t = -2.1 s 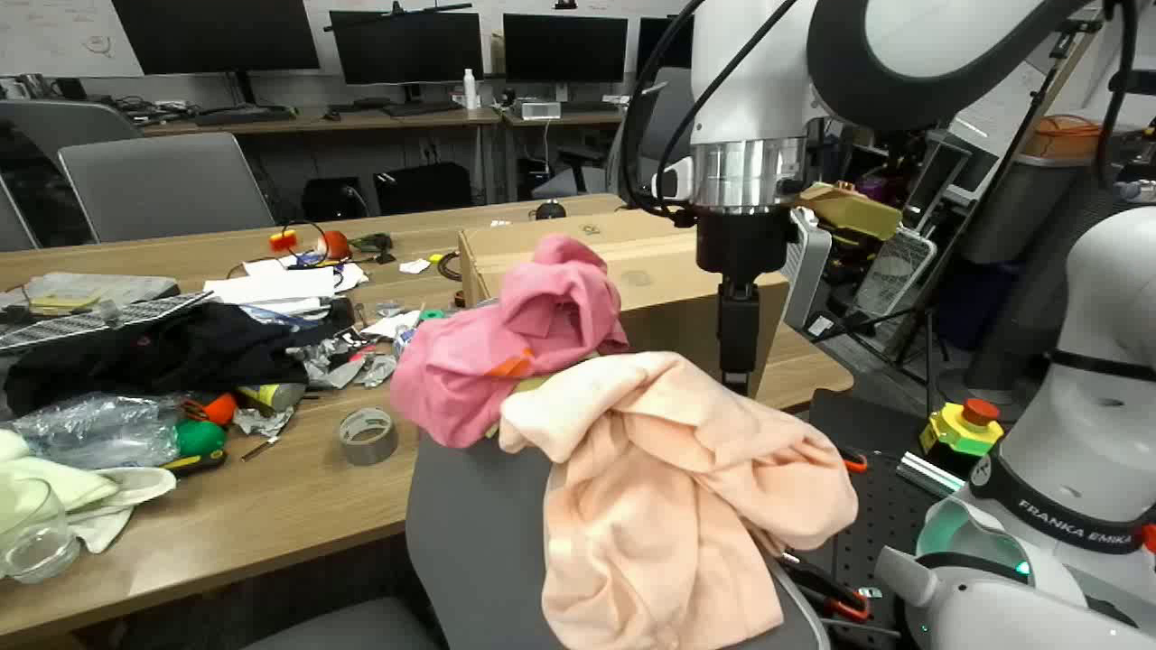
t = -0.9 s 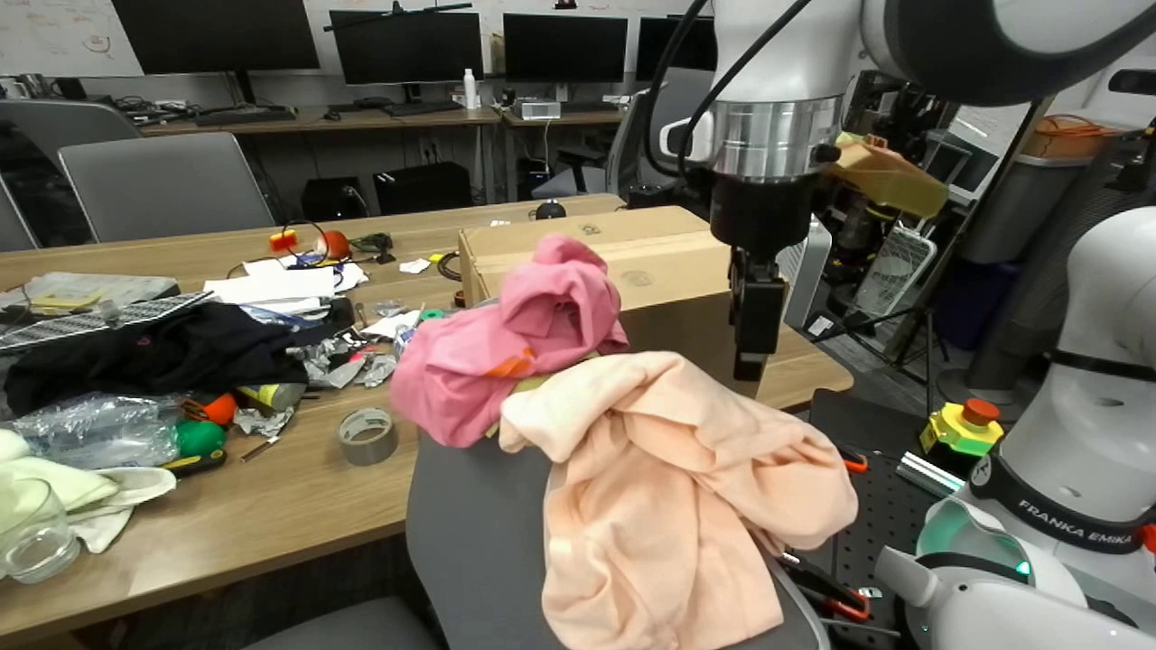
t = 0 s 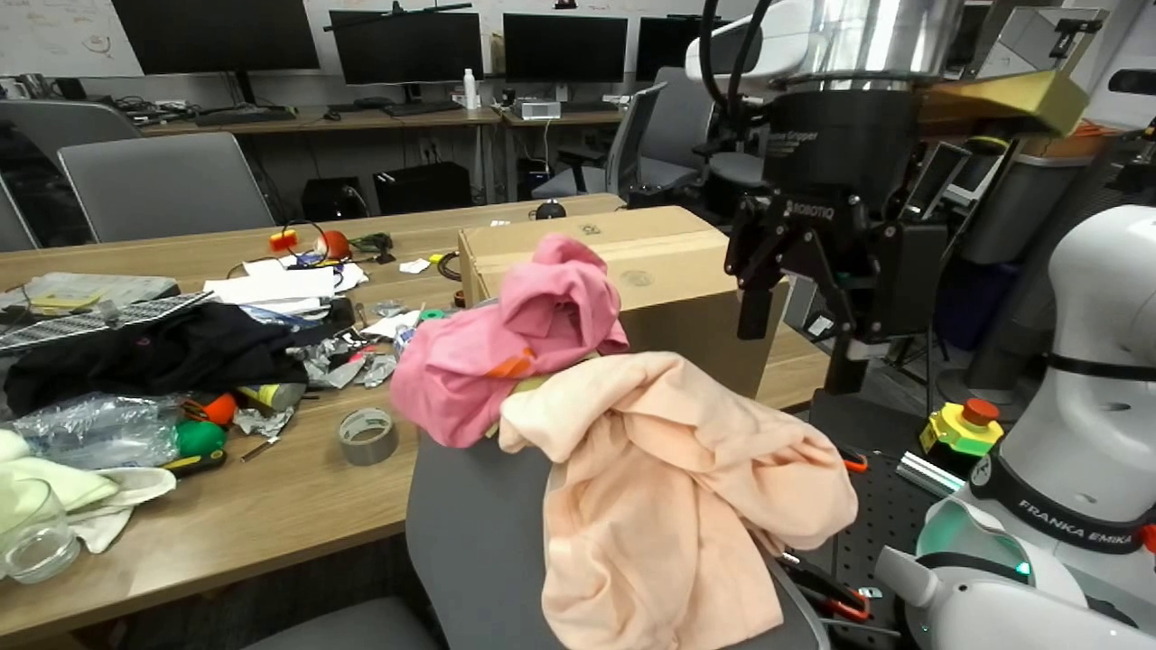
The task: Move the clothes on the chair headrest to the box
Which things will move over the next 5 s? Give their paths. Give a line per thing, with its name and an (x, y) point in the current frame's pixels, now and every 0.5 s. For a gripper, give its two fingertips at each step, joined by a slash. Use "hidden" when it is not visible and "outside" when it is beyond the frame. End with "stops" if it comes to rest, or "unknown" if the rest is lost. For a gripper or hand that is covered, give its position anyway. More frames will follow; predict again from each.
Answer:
peach cloth: (668, 491) (668, 491) (656, 497) (648, 498) (640, 497) (647, 431) (656, 355) (664, 277) (668, 189) (671, 147) (674, 200)
gripper: (751, 338)/(834, 389) (735, 381)/(832, 448) (701, 444)/(791, 541) (676, 428)/(737, 534) (668, 437)/(701, 503) (670, 442)/(678, 459) (677, 340)/(685, 356) (694, 249)/(702, 264) (686, 148)/(687, 157) (686, 126)/(681, 132) (701, 131)/(693, 134)

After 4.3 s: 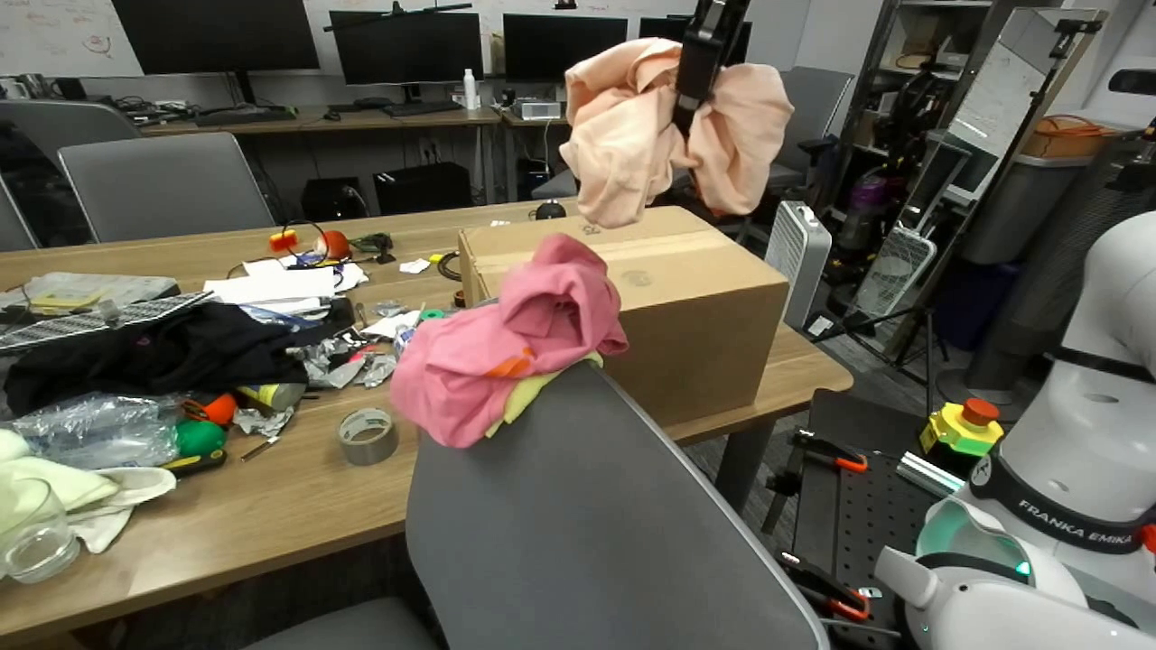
peach cloth: (670, 130) (673, 183) (676, 235) (683, 292) stops
gripper: (684, 123)/(681, 129) (696, 132)/(689, 136) (714, 124)/(696, 129) (745, 121)/(685, 143) (726, 155)/(663, 200) (687, 159)/(638, 209) (632, 197)/(604, 250) (594, 272)/(601, 335) (583, 279)/(597, 345) (581, 276)/(595, 347) (583, 304)/(592, 351)

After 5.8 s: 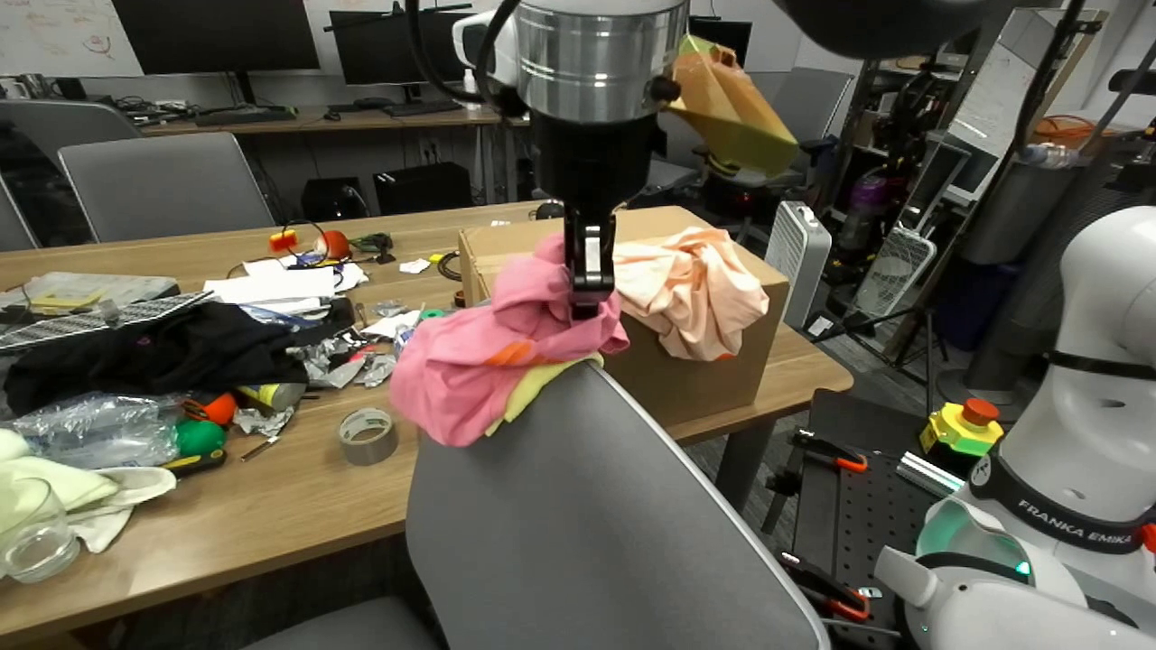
pink shirt with orange print: (509, 339) (505, 311) (517, 258) (583, 157) (610, 130) (661, 117) (684, 110) (680, 168) (674, 231) stops
gripper: (583, 306)/(583, 311) (580, 178)/(579, 182) (591, 79)/(591, 83) outside outside outside outside outside (755, 12)/(704, 27) (728, 48)/(655, 86) (707, 127)/(651, 189)

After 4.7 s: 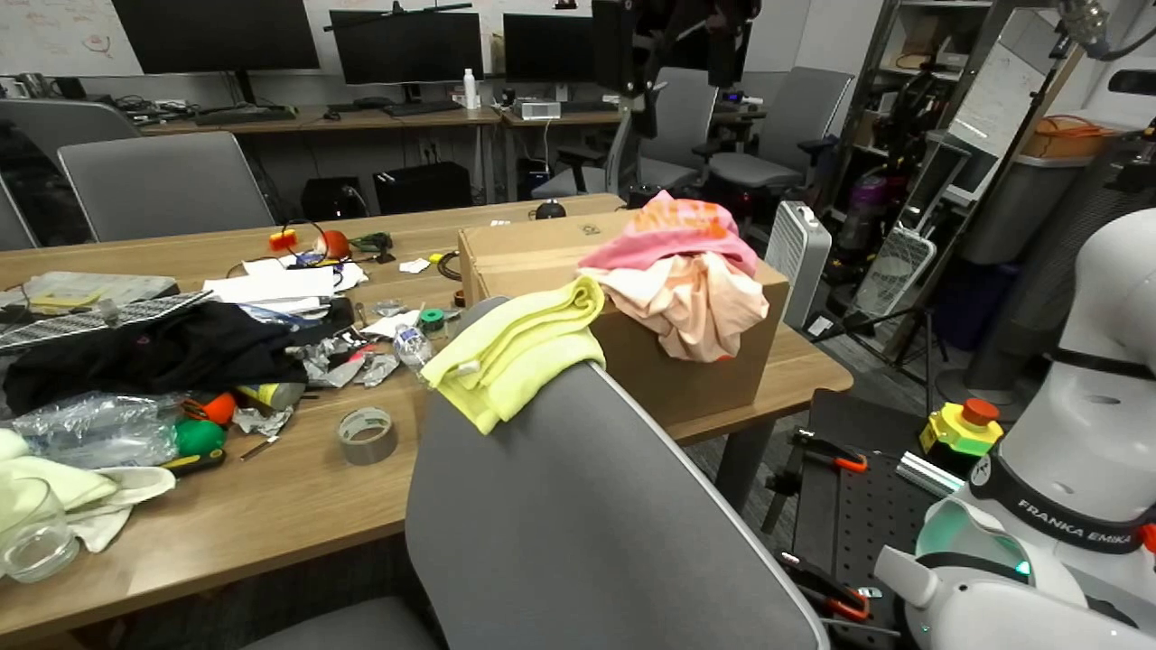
yellow cloth: (517, 352) (517, 352) (517, 352) (517, 352) (517, 352) (515, 346) (513, 338) (517, 271) (522, 205) (539, 145) (605, 114)
gripper: (717, 85)/(648, 132) (669, 169)/(626, 243) (556, 259)/(541, 341) (531, 282)/(523, 357) (537, 301)/(529, 371) (539, 297)/(531, 365) (531, 304)/(527, 345) (521, 286)/(519, 302) (518, 172)/(514, 190) (560, 124)/(554, 139) (625, 97)/(614, 109)

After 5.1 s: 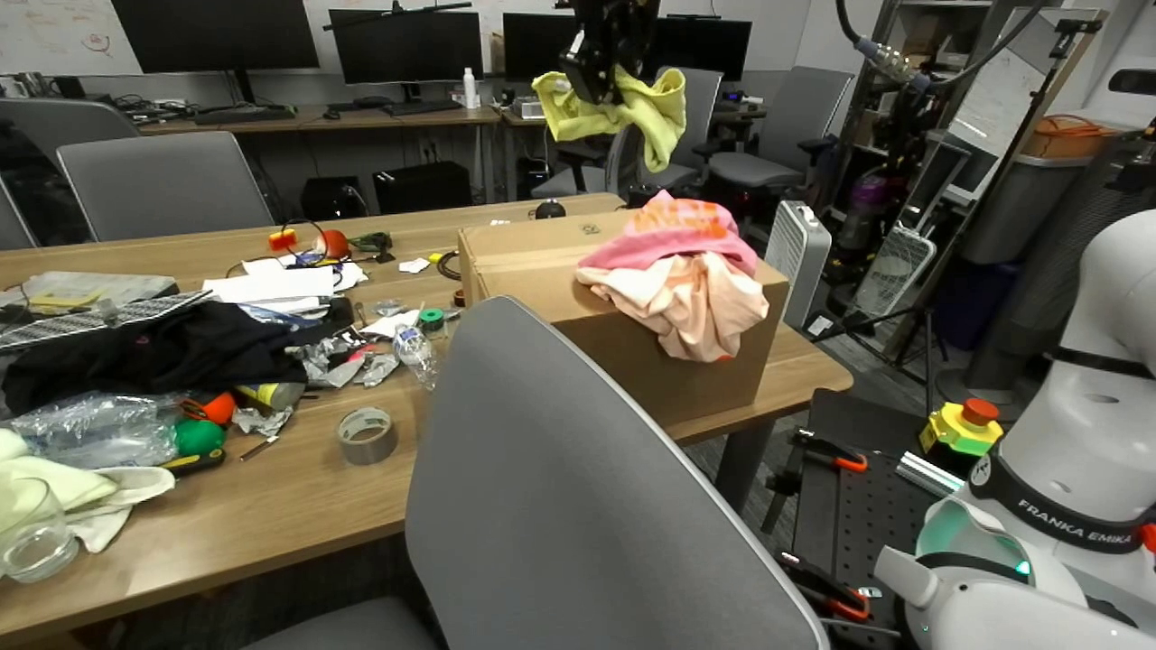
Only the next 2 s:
yellow cloth: (614, 110) (631, 216) (625, 235) stops
gripper: (631, 95)/(619, 107) (659, 79)/(618, 110) (657, 132)/(611, 176) (700, 195)/(680, 242) (750, 193)/(739, 231)

